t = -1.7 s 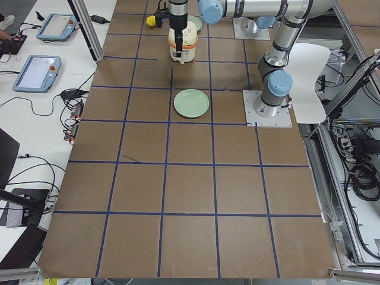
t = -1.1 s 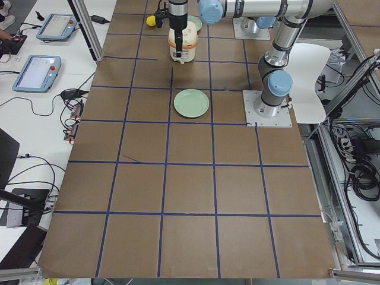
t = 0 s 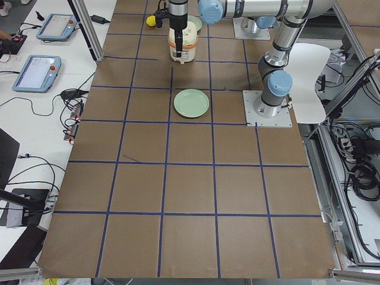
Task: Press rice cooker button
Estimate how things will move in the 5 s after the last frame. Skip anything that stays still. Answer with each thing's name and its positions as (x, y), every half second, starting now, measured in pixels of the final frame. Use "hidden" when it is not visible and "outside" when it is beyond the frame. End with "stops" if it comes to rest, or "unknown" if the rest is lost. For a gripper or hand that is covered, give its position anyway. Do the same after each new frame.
white rice cooker lid: (183, 31) (183, 31) (183, 31) (183, 30) (183, 29) (183, 26) (183, 24) stops

